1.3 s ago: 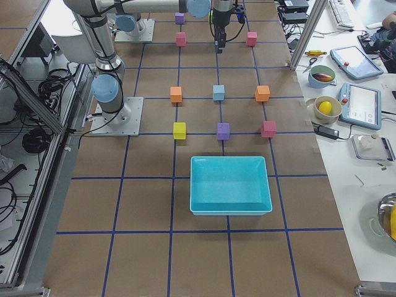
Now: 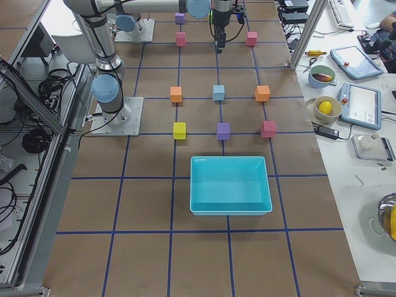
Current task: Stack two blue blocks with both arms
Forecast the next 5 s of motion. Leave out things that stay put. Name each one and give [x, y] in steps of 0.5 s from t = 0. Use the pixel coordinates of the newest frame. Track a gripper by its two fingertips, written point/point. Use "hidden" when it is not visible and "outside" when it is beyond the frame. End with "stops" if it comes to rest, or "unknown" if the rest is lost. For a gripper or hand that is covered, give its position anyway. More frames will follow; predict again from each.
light blue block: [218, 93] [218, 93] [218, 93] [219, 92] [216, 79] [209, 63] [202, 63] [196, 63] stops
light blue block: hidden hidden hidden hidden hidden [221, 36] [221, 36] [221, 36] [217, 35] [211, 37] [204, 43]
right gripper: [220, 53]/[220, 48] [221, 73]/[221, 67] [221, 89]/[221, 83] [220, 96]/[219, 89] [216, 82]/[216, 76] [209, 66]/[209, 60] [203, 66]/[203, 60] [196, 66]/[196, 60] [199, 62]/[200, 56] [206, 54]/[206, 49] [213, 50]/[213, 46]
left gripper: outside outside [227, 21]/[227, 17] [224, 35]/[224, 30] [222, 38]/[222, 33] [221, 39]/[221, 33] [221, 39]/[221, 33] [221, 38]/[221, 33] [217, 38]/[217, 33] [211, 39]/[211, 34] [205, 46]/[205, 40]

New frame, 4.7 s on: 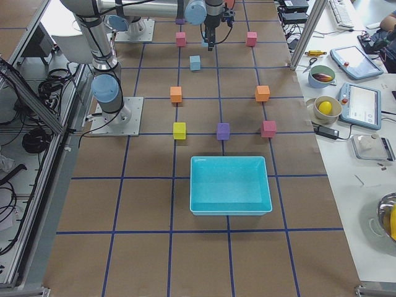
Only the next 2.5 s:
light blue block: [207, 40] [202, 45] [197, 51] [196, 53] stops
right gripper: [210, 51]/[210, 46] [215, 49]/[215, 45] [220, 48]/[220, 43] stops
left gripper: [207, 42]/[207, 37] [203, 48]/[203, 43] [198, 54]/[198, 48] [197, 58]/[197, 51] [197, 60]/[197, 53] outside

